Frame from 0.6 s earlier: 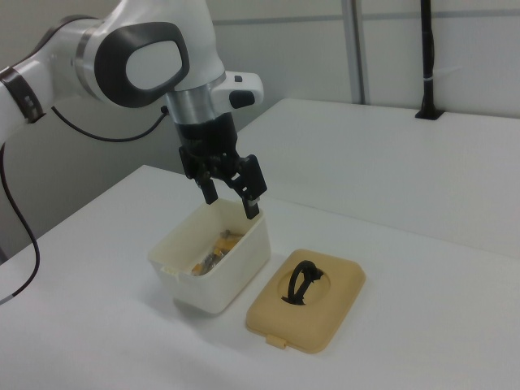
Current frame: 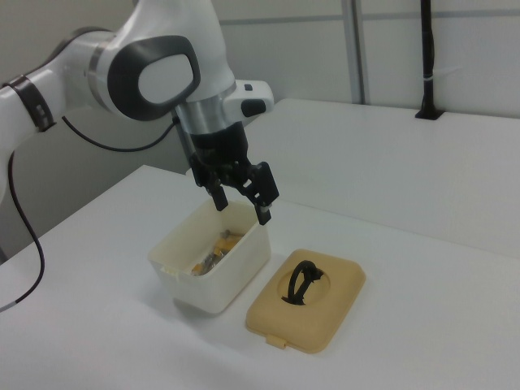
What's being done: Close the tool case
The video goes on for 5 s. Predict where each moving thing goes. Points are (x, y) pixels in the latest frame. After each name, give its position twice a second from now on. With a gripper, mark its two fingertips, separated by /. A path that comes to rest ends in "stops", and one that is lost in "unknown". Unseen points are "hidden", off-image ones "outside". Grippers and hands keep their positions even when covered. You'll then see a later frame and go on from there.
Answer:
tan lid with black handle: (305, 300) (305, 300) (305, 300) (305, 300) (306, 300) (309, 300) (313, 300) (311, 292) (306, 280) (281, 249) (245, 236)
gripper: (265, 221)/(226, 209) (290, 242)/(252, 230) (308, 257)/(273, 246) (311, 273)/(279, 261) (313, 283)/(283, 272) (317, 289)/(294, 278) (311, 280)/(305, 277) (310, 273)/(307, 271) (305, 259)/(301, 258) (278, 222)/(274, 220) (238, 205)/(234, 204)

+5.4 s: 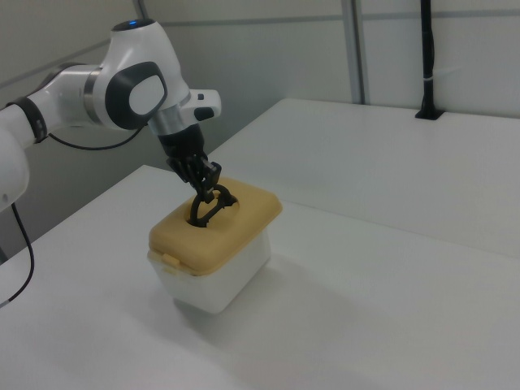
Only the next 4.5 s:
gripper: (211, 201)/(207, 200) (206, 210)/(203, 209) (204, 210)/(201, 209) (205, 211)/(201, 210) (210, 215)/(192, 209) (205, 211)/(179, 204) (223, 204)/(192, 195) (238, 211)/(207, 197) (257, 217)/(223, 200) (262, 221)/(229, 204)

